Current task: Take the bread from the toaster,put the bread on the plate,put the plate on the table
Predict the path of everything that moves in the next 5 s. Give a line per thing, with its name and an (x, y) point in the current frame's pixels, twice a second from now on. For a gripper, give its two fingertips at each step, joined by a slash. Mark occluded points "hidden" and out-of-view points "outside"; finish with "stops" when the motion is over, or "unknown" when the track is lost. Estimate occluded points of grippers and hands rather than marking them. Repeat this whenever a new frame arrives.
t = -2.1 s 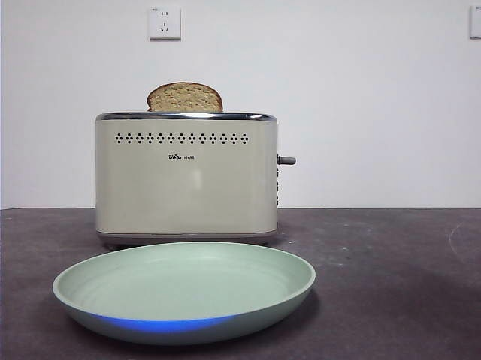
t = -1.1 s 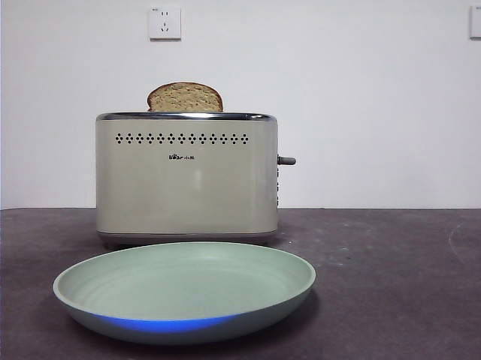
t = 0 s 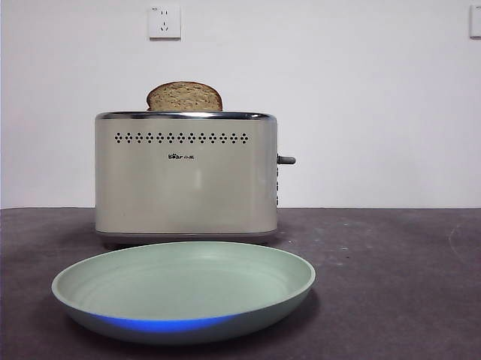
square slice of bread: (183, 128) (183, 128) (183, 128) (181, 98) hidden hidden (79, 3) (62, 2) (36, 1) hidden (227, 61)
pale green plate: (184, 291) (184, 291) (184, 291) (184, 291) (184, 291) (184, 291) (184, 291) (185, 291) (189, 278) (217, 201) (257, 144)
left gripper: outside (178, 30)/(157, 40) (194, 88)/(176, 90) (182, 70)/(171, 69) outside outside outside outside outside outside outside
right gripper: outside outside outside outside (362, 16)/(386, 50) (337, 83)/(365, 110) (312, 177)/(344, 198) (299, 236)/(323, 248) (291, 255)/(299, 256) (305, 176)/(312, 177) (341, 127)/(348, 127)

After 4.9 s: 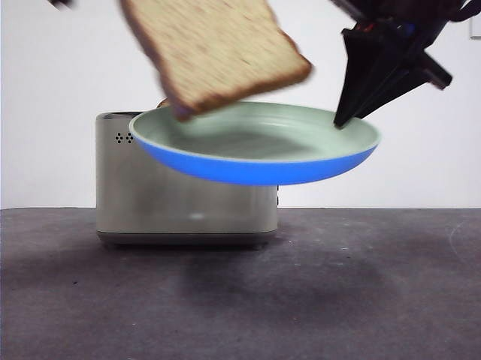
square slice of bread: (213, 47) (279, 115) (272, 139) (278, 147) (266, 190) (254, 255) (251, 276) stops
pale green plate: (255, 142) (268, 152) (268, 155) (279, 155) (266, 194) (254, 262) (249, 282) stops
left gripper: outside (245, 71)/(229, 85) (256, 80)/(216, 129) outside outside outside outside outside outside outside outside
right gripper: (338, 127)/(345, 127) (350, 126)/(358, 126) (349, 128)/(357, 128) (357, 130)/(365, 129) (343, 169)/(350, 169) (334, 246)/(341, 247) (321, 252)/(347, 261) (305, 147)/(356, 175) outside outside outside

